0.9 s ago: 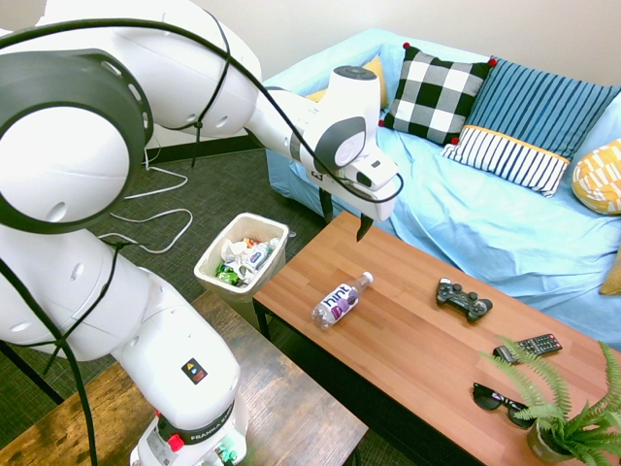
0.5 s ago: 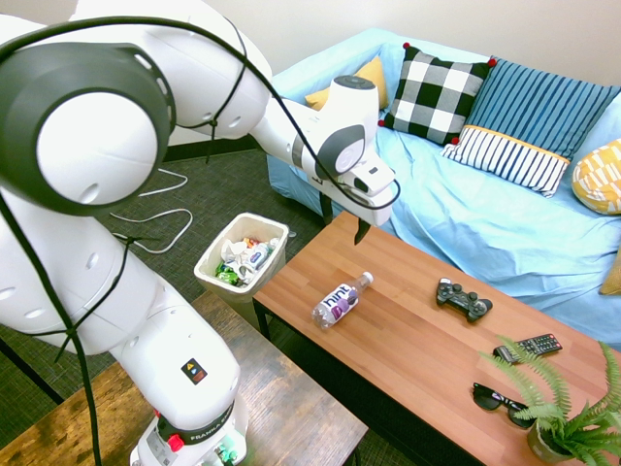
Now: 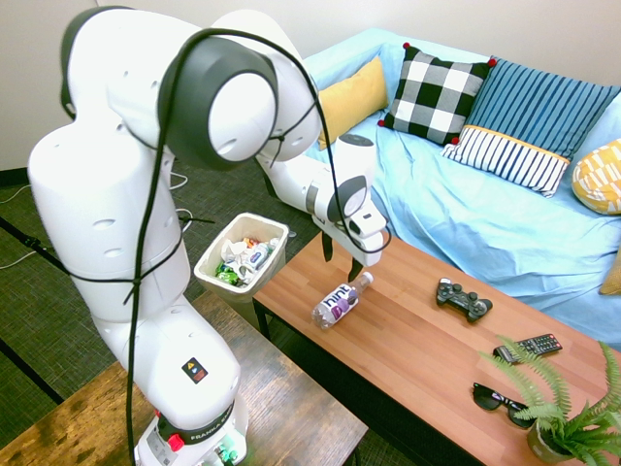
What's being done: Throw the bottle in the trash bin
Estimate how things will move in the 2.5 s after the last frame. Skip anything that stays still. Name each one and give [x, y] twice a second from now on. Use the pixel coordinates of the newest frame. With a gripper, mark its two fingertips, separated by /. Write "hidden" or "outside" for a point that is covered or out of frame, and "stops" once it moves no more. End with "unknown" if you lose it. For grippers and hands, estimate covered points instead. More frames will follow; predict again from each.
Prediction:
clear plastic Hint bottle with purple label: [342, 300] [342, 300] [341, 300] [329, 293] [295, 271] [262, 250]
gripper: [352, 280]/[332, 261] [351, 309]/[332, 290] [353, 313]/[335, 294] [352, 311]/[338, 296] [336, 266]/[325, 257] [272, 235]/[261, 230]

